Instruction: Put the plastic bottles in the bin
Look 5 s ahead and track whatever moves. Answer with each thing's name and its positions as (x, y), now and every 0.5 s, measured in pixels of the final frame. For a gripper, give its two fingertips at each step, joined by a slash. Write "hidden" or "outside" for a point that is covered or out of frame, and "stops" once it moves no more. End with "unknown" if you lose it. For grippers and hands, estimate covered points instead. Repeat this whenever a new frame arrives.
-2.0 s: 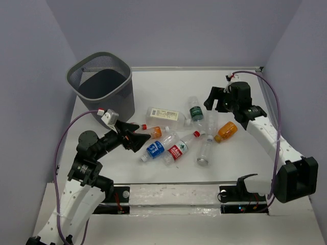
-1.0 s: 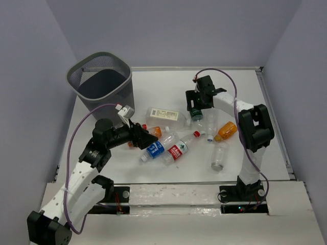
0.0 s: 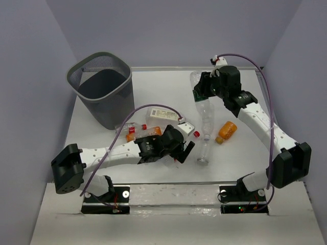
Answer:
green-label clear bottle: (201, 96) (203, 106) (206, 104) (209, 95) (199, 92) (163, 82) (124, 47) (106, 63) (109, 76) (111, 87) (111, 87)
tall red-capped water bottle: (179, 149) (179, 149) (182, 142) (158, 98) (103, 59) (104, 95) (109, 103) stops
clear bottle with silver lid: (205, 152) (209, 154) (218, 156) (214, 155) (209, 153) (212, 155) stops
robot's left gripper: (173, 141)/(187, 152) (174, 145)/(185, 155) (178, 142)/(186, 148) (150, 104)/(161, 106) (87, 58)/(99, 53) (80, 70)/(99, 60) (92, 97)/(111, 92) (119, 132)/(133, 129) (135, 138)/(150, 139) (150, 139)/(166, 145) (157, 138)/(173, 144)
robot's right gripper: (194, 88)/(201, 87) (196, 98)/(203, 96) (201, 96)/(208, 94) (207, 85)/(214, 83) (197, 86)/(203, 84) (158, 73)/(164, 69) (120, 38)/(127, 34) (102, 56)/(112, 51) (127, 69)/(142, 58) (191, 129)/(205, 128) (207, 114)/(223, 117)

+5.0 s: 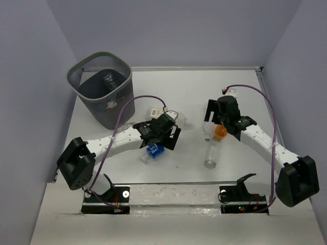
blue-label clear bottle: (160, 146) (160, 147) (162, 149) (163, 147) (168, 105) (87, 48) (88, 77) (95, 98) hidden hidden hidden
unlabelled clear bottle with white cap: (208, 122) (208, 122) (208, 120) (208, 111) (209, 100) (182, 103) (142, 68) (112, 52) (105, 80) (104, 93) (104, 93)
robot's left gripper: (157, 138)/(173, 144) (157, 139)/(172, 147) (160, 142)/(172, 148) (162, 143)/(173, 148) (162, 97)/(176, 99) (76, 48)/(90, 38) (85, 74)/(104, 67) (108, 124)/(125, 121) (118, 137)/(133, 135) (158, 142)/(173, 148) (199, 142)/(214, 148)
robot's right gripper: (207, 114)/(223, 117) (203, 113)/(217, 114) (201, 112)/(212, 114) (205, 100)/(214, 101) (204, 90)/(213, 91) (177, 95)/(184, 93) (137, 58)/(145, 55) (107, 40)/(116, 38) (98, 69)/(113, 62) (203, 82)/(217, 85) (223, 118)/(238, 126)

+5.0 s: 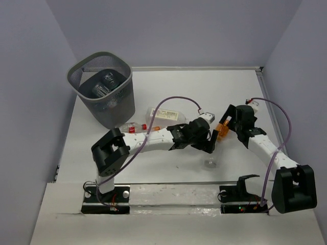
clear bottle with silver lid: (212, 154) (209, 152) (201, 146) (128, 64) (115, 80) (120, 83) (120, 83) (119, 80) stops
small orange bottle: (222, 129) (223, 129) (224, 123) (220, 119) (193, 114) (135, 62) (108, 77) (101, 90) (98, 95) stops
tall orange-label bottle with white cap: (146, 136) (146, 136) (146, 136) (146, 136) (146, 136) (146, 136) (146, 136) (146, 136) (146, 136) (147, 140) (150, 144)
robot's left gripper: (199, 142)/(214, 148) (206, 147)/(220, 153) (196, 140)/(210, 146) (117, 61)/(136, 57) (91, 63)/(111, 55) (101, 106)/(118, 103) (116, 129)/(131, 126) (135, 138)/(151, 139) (143, 131)/(158, 139) (145, 132)/(159, 141) (152, 136)/(161, 143)
robot's right gripper: (223, 118)/(238, 126) (218, 124)/(231, 131) (223, 116)/(232, 121) (218, 113)/(225, 116) (188, 107)/(197, 107) (130, 55)/(140, 51) (99, 66)/(114, 59) (148, 78)/(162, 68) (183, 123)/(195, 118) (189, 124)/(201, 119) (189, 124)/(201, 120)

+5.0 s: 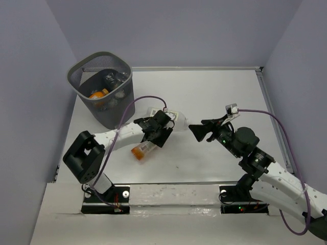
clear bottle with silver lid: (119, 80) (119, 80) (119, 80) (119, 80) (119, 80) (120, 82) (121, 86) stops
tall orange-label bottle with white cap: (150, 144) (142, 125) (107, 102) (101, 87) (99, 65) (99, 66) (106, 82) (108, 86) stops
small red-label cola bottle: (130, 129) hidden (130, 129) (130, 131) (130, 137) (124, 140) (111, 142) (105, 141) (104, 139) (107, 141) (113, 146)
robot's left gripper: (152, 136)/(161, 143) (140, 116)/(153, 119) (103, 93)/(116, 91) (93, 81)/(107, 77) (90, 56)/(106, 49) (76, 52)/(90, 44) (77, 59)/(97, 49) (74, 84)/(94, 77) (85, 105)/(104, 100) (86, 109)/(106, 105) (86, 111)/(106, 107)
robot's right gripper: (189, 124)/(201, 120) (176, 126)/(182, 119) (135, 140)/(140, 124) (128, 139)/(132, 123) (128, 140)/(131, 132) (131, 141)/(132, 137) (134, 119)/(135, 117) (115, 137)/(120, 122) (108, 144)/(115, 130) (102, 149)/(104, 133) (113, 152)/(116, 141)

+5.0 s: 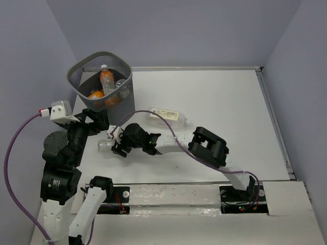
small red-label cola bottle: (113, 146) (104, 105) (96, 70) (96, 87) (96, 89) stops
large square bottle with cream label: (167, 118) (167, 118) (167, 118) (167, 118) (167, 118) (166, 116) (160, 89) (125, 44) (103, 67) (95, 77) (97, 77)
robot's left gripper: (86, 111)/(106, 107) (71, 110)/(91, 108) (74, 112)/(94, 109) (108, 110)/(123, 108) (111, 108)/(126, 106) (100, 115)/(119, 118) (98, 115)/(117, 118) (99, 118)/(117, 117) (98, 120)/(116, 119) (73, 115)/(92, 114) (76, 109)/(95, 108)
robot's right gripper: (113, 152)/(116, 141) (102, 111)/(111, 97) (90, 79)/(102, 65) (118, 85)/(130, 69) (161, 119)/(168, 104) (161, 119)/(165, 105) (162, 110)/(167, 99) (123, 51)/(132, 36) (96, 72)/(105, 61) (99, 61)/(110, 46) (138, 86)/(151, 71)

